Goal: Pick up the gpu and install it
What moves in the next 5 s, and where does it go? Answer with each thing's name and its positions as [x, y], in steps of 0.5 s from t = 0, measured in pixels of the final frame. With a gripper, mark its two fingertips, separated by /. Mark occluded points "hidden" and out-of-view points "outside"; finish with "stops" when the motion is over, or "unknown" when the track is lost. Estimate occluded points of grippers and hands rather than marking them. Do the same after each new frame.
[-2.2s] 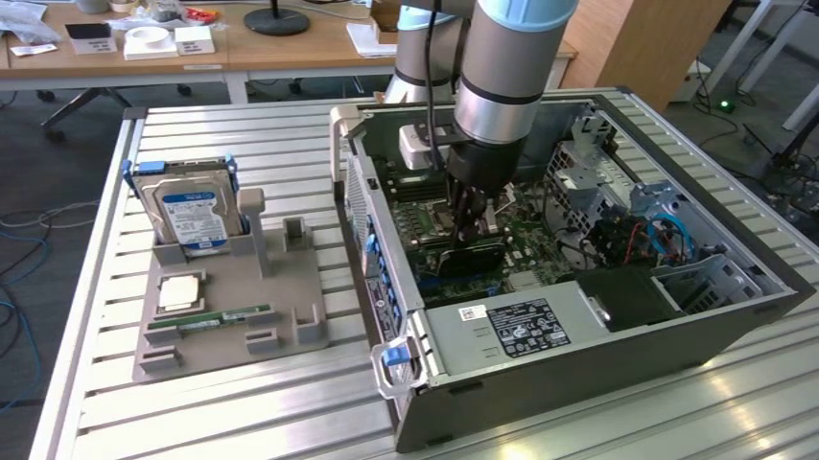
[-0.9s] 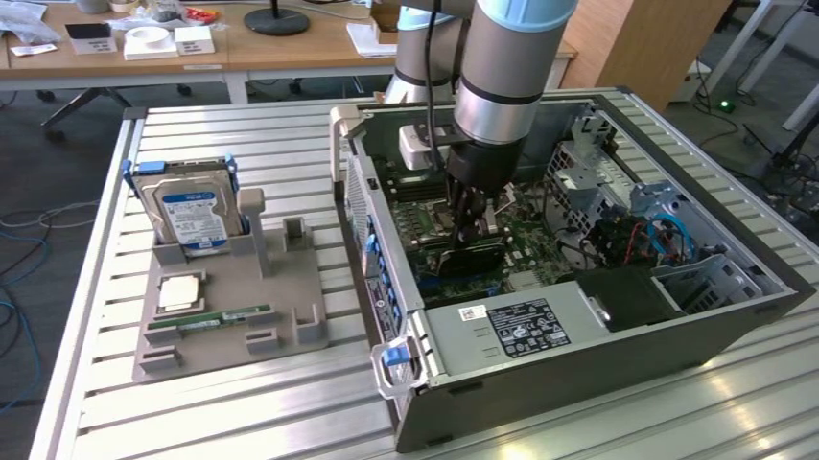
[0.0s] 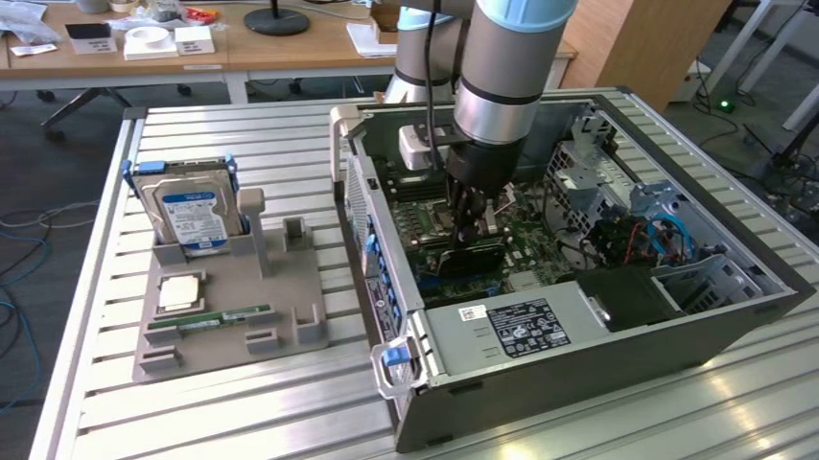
gripper: [455, 245]/[455, 245] [455, 245]/[455, 245] [454, 245]/[454, 245] [454, 245]/[454, 245] [454, 244]/[455, 245] [455, 242]/[455, 242] [457, 239]/[457, 239] [459, 236]/[460, 236] [461, 231]/[461, 231] [463, 224]/[463, 225] [465, 217]/[466, 218]

